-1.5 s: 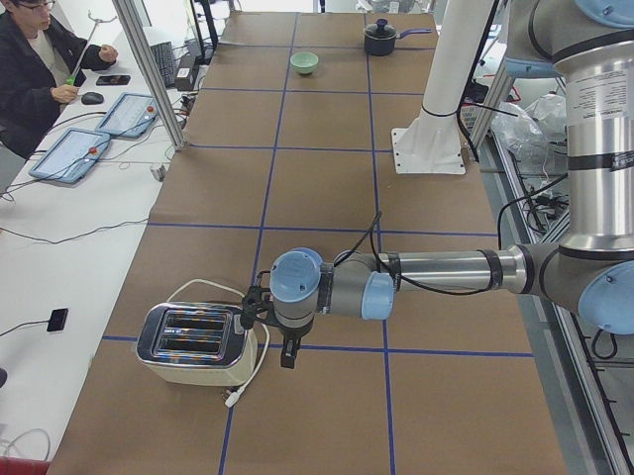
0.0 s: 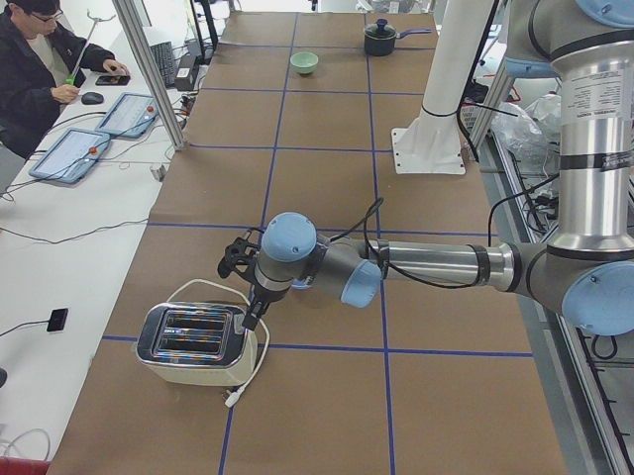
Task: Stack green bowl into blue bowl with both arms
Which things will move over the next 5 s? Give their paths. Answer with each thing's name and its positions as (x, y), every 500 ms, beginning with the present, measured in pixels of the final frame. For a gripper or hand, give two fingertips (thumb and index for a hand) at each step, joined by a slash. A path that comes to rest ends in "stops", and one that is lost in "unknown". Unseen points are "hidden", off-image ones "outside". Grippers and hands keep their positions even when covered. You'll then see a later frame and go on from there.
blue bowl: (299, 274) (299, 274) (299, 274) (299, 274) (299, 274) (300, 267) (301, 252) (304, 204) (307, 149) (309, 142) (310, 140)
robot's left gripper: (251, 321)/(269, 290) (248, 297)/(269, 268) (273, 293)/(285, 264) (284, 300)/(293, 273) (289, 302)/(299, 278) (296, 295)/(301, 283) (296, 272)/(297, 271) (289, 209)/(289, 208) (303, 160)/(303, 159) (309, 147)/(309, 146) (309, 149)/(309, 148)

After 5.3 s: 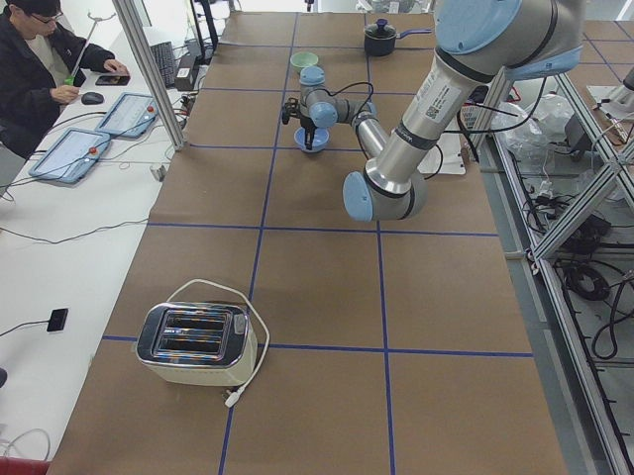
green bowl: (304, 62) (304, 62) (304, 62) (304, 62) (304, 62) (304, 62) (304, 63) (303, 64) (301, 64) (291, 67) (298, 91)
robot's left gripper: (309, 150)/(309, 149) (307, 150)/(309, 141) (294, 154)/(300, 137) (254, 201)/(269, 181) (222, 311)/(246, 280) (234, 371)/(261, 335) (240, 380)/(268, 345) (241, 381)/(268, 345) (241, 381)/(269, 345) (251, 384)/(271, 344) (266, 369)/(272, 327)
robot's right gripper: (308, 13)/(306, 5) (308, 13)/(306, 5) (309, 18)/(307, 10) (308, 27)/(307, 19) (308, 36)/(307, 27) (305, 47)/(303, 38) (300, 55)/(299, 48) (301, 58)/(300, 56) (301, 59)/(301, 58) (289, 59)/(289, 59) (291, 78)/(291, 78)

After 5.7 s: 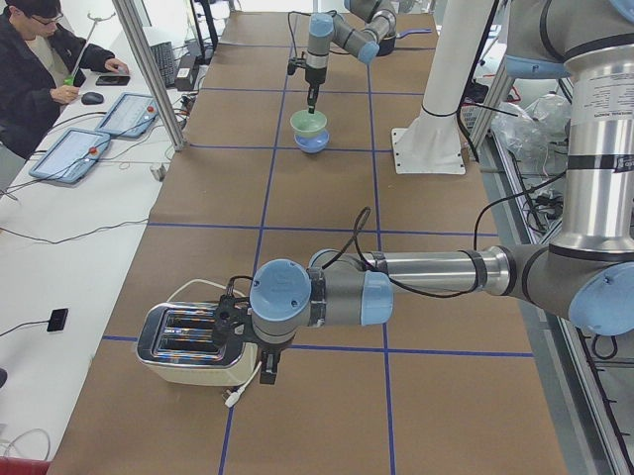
robot's left gripper: (268, 371)/(274, 328) (268, 371)/(274, 328) (267, 370)/(273, 328) (266, 370)/(273, 328) (267, 369)/(273, 327) (267, 369)/(274, 327) (267, 368)/(274, 327) (266, 358)/(274, 318) (262, 333)/(271, 297) (264, 329)/(274, 294) (269, 335)/(278, 300)
robot's right gripper: (310, 113)/(310, 113) (312, 120)/(312, 119) (312, 124)/(312, 124) (312, 126)/(312, 126) (313, 126)/(313, 125) (312, 126)/(313, 125) (302, 117)/(305, 109) (278, 76)/(280, 67) (283, 33)/(282, 24) (313, 14)/(311, 4) (325, 10)/(325, 0)

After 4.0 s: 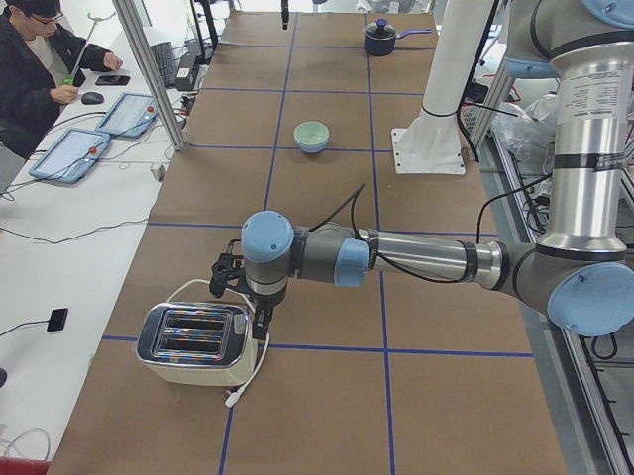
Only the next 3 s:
hand on the left: (75, 86)/(78, 90) (75, 86)/(78, 90) (75, 86)/(78, 90) (75, 86)/(78, 90) (74, 85)/(78, 90) (69, 81)/(76, 89) (65, 77)/(74, 88)
robot's left gripper: (262, 332)/(271, 296) (264, 330)/(275, 295) (270, 336)/(279, 301) (281, 348)/(289, 312) (285, 351)/(292, 315) stops
robot's right gripper: (285, 30)/(284, 21) (315, 13)/(313, 4) (325, 10)/(325, 0) stops

